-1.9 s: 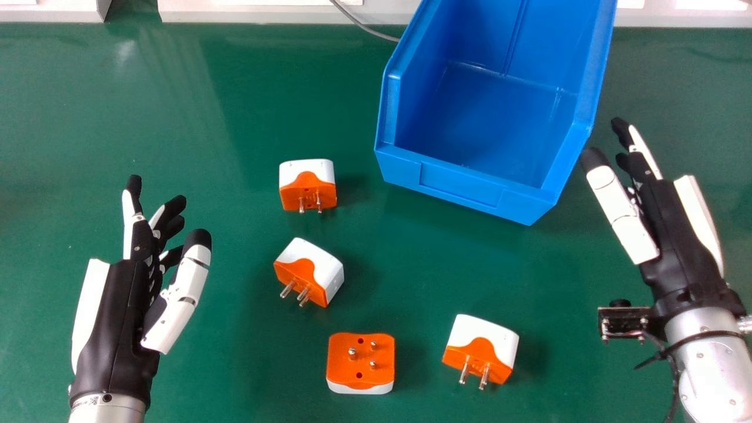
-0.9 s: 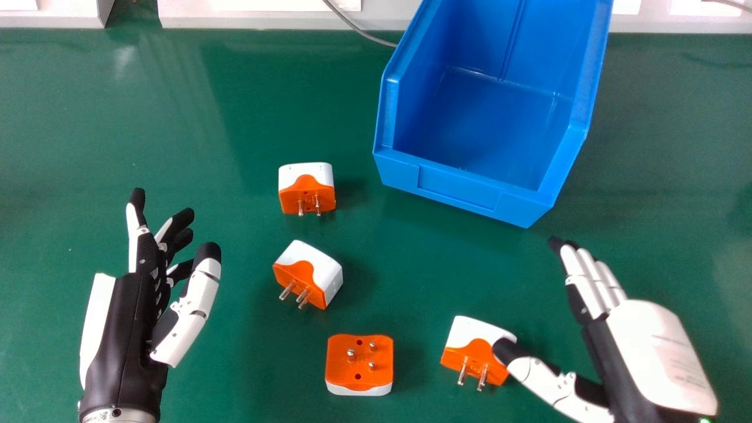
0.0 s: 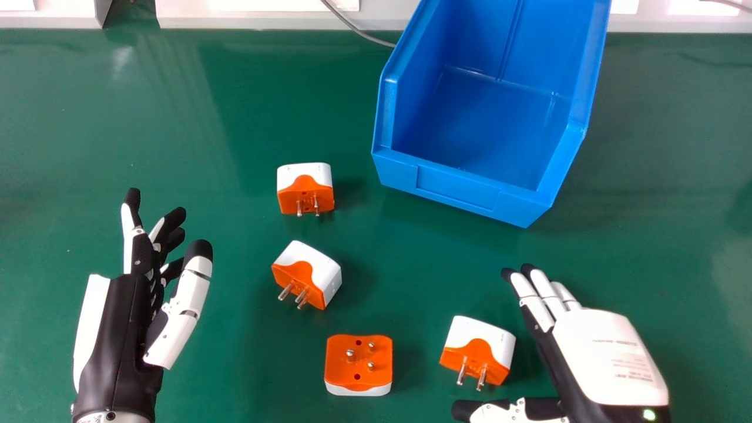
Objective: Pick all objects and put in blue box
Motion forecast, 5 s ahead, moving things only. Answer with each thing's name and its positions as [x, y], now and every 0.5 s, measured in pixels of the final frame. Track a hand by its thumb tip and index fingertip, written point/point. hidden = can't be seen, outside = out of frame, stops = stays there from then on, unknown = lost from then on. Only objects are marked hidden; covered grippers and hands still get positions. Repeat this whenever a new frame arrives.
orange and white plug adapter: [479, 350] [477, 348] [475, 345] [474, 343] [458, 321] [443, 299] [425, 244] [433, 94] [465, 22] [472, 30] [466, 59]
left robot hand: [202, 246]/[134, 193] [200, 244]/[133, 192] [198, 242]/[132, 191] [196, 240]/[130, 190] [197, 237]/[131, 188] [197, 234]/[132, 185] [198, 230]/[134, 182] [196, 225]/[135, 180] [189, 225]/[132, 183] stops
right robot hand: [458, 410]/[506, 274] [456, 405]/[499, 272] [454, 399]/[492, 270] [452, 394]/[484, 268] [436, 373]/[470, 263] [419, 352]/[456, 258] [398, 299]/[437, 215] [409, 153]/[447, 64] [442, 78]/[478, 6] [456, 83]/[488, 13] [462, 108]/[487, 31]

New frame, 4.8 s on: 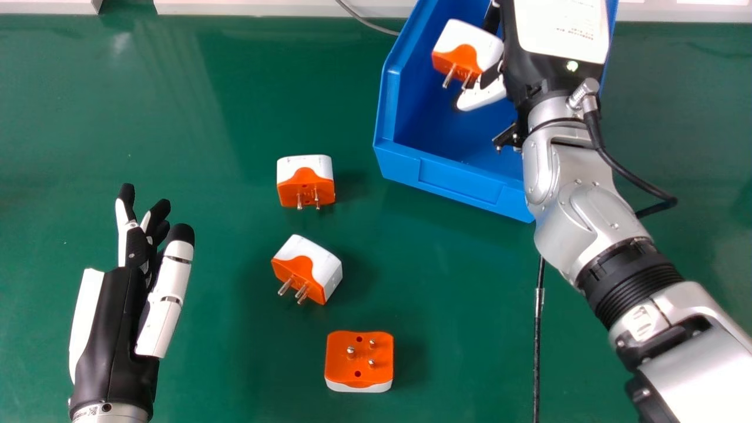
orange and white plug adapter: [468, 53] [463, 68] [466, 76] [472, 85] [476, 80] stops
orange and white plug adapter: [360, 363] [360, 363] [360, 363] [360, 363] [360, 363] [360, 363] [360, 363] [360, 363] [360, 363] [359, 360] [371, 322]
left robot hand: [183, 229]/[128, 188] [187, 228]/[130, 186] [188, 227]/[132, 185] [189, 228]/[131, 186] [188, 232]/[129, 188] [192, 233]/[127, 188] [197, 231]/[129, 184] [198, 232]/[129, 184] [199, 233]/[128, 183] [201, 231]/[128, 182] [203, 227]/[127, 180]
right robot hand: [458, 105]/[488, 26] [466, 113]/[486, 40] [452, 100]/[488, 24] [423, 103]/[492, 0] [409, 203]/[477, 59] [389, 339]/[432, 183] [362, 422]/[378, 273] [357, 421]/[366, 280] [352, 418]/[353, 288] [354, 404]/[356, 307] [370, 357]/[378, 287]

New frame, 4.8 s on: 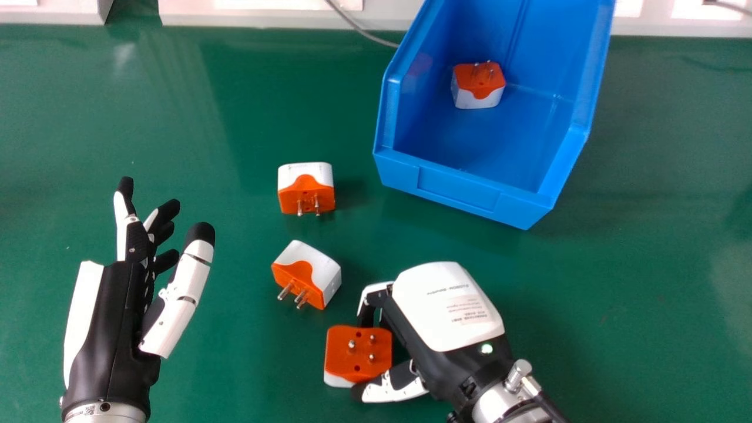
orange and white plug adapter: [358, 357] [390, 270] [421, 183] [452, 96] [471, 71] [484, 78] [452, 130] [472, 139] stops
left robot hand: [203, 228]/[127, 181] [203, 224]/[128, 178] [203, 221]/[128, 175] [203, 217]/[129, 172] [202, 216]/[130, 173] [203, 220]/[130, 175] [206, 220]/[129, 175] [204, 221]/[128, 176] [206, 218]/[131, 174] stops
right robot hand: [357, 391]/[364, 322] [389, 305]/[398, 235] [421, 218]/[432, 148] [452, 132]/[465, 61] [475, 106]/[485, 35] [492, 112]/[498, 42] [430, 81]/[488, 0] [416, 99]/[491, 0] [382, 186]/[438, 81] [348, 273]/[385, 163] [320, 341]/[340, 230]

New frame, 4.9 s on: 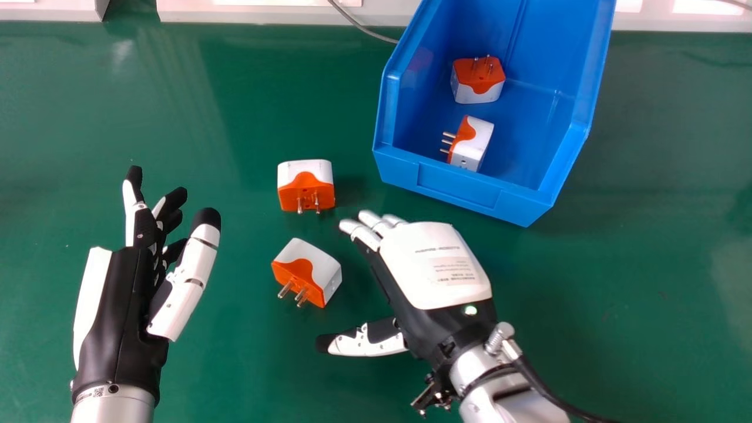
orange and white plug adapter: [308, 273] [308, 273] [308, 273] [308, 273] [303, 272] [298, 277] [293, 283] [288, 290] [303, 303] [357, 236] [414, 140]
left robot hand: [209, 214]/[135, 170] [210, 215]/[136, 172] [210, 215]/[136, 172] [214, 213]/[140, 171] [216, 212]/[141, 169] [218, 210]/[143, 167] [220, 207]/[145, 164] [223, 205]/[148, 160] [222, 204]/[147, 160] [223, 200]/[148, 156] [224, 198]/[149, 156]
right robot hand: [321, 343]/[342, 228] [316, 332]/[332, 236] [310, 324]/[321, 244] [295, 321]/[310, 240] [285, 320]/[304, 236] [284, 323]/[299, 243] [284, 327]/[294, 253] [284, 332]/[289, 264] [299, 346]/[303, 275] [351, 276]/[357, 204] [407, 178]/[417, 108]

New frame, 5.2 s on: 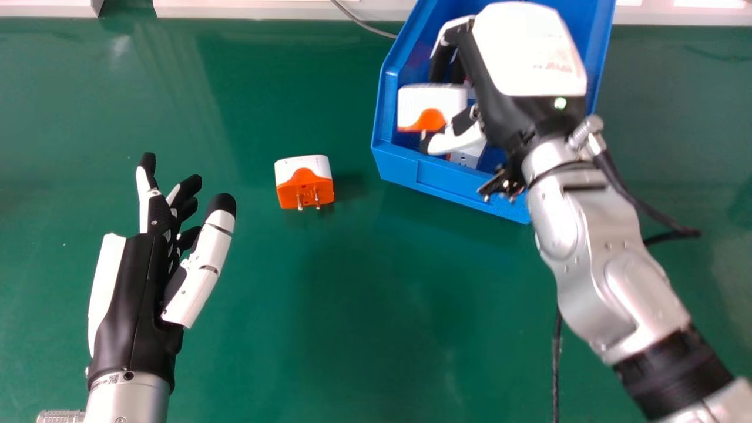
orange and white plug adapter: [432, 108] [470, 79] [480, 91] [480, 100] [479, 95] [481, 99] hidden [481, 99] stops
right robot hand: [424, 146]/[436, 78] [464, 116]/[476, 50] [481, 126]/[487, 63] [464, 117]/[483, 46] [428, 87]/[476, 0] [394, 103]/[463, 0] [352, 234]/[409, 98] [311, 304]/[343, 160] [275, 287]/[272, 153] [274, 243]/[248, 129] [294, 231]/[264, 132]

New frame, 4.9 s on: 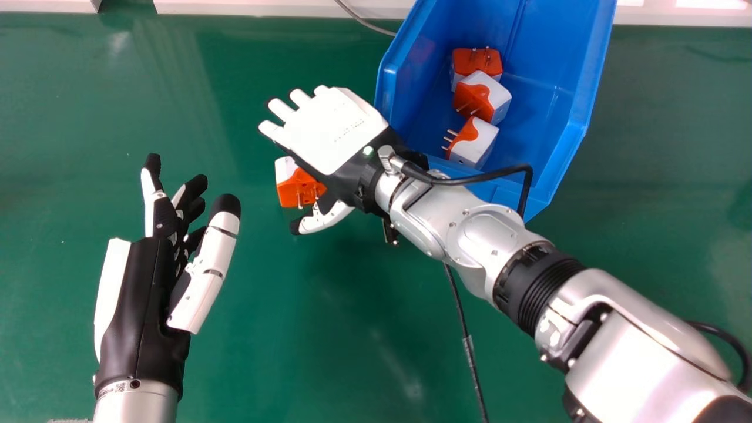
orange and white plug adapter: [305, 186] [310, 186] [314, 187] [320, 192] [323, 195] [332, 206] [338, 212] stops
left robot hand: [228, 200]/[154, 157] [240, 206]/[163, 163] [253, 211]/[173, 169] [253, 229]/[170, 186] [250, 242]/[167, 196] [253, 239]/[170, 194] [258, 236]/[175, 190] [263, 233]/[179, 186] [267, 229]/[183, 182] [267, 224]/[183, 176] [267, 222]/[183, 174]
right robot hand: [294, 228]/[262, 128] [296, 243]/[270, 150] [298, 258]/[277, 172] [336, 244]/[286, 172] [324, 248]/[289, 184] [331, 250]/[297, 206] [337, 257]/[301, 214] [342, 255]/[305, 214] [341, 258]/[299, 204] [321, 277]/[255, 155] [354, 276]/[259, 166]

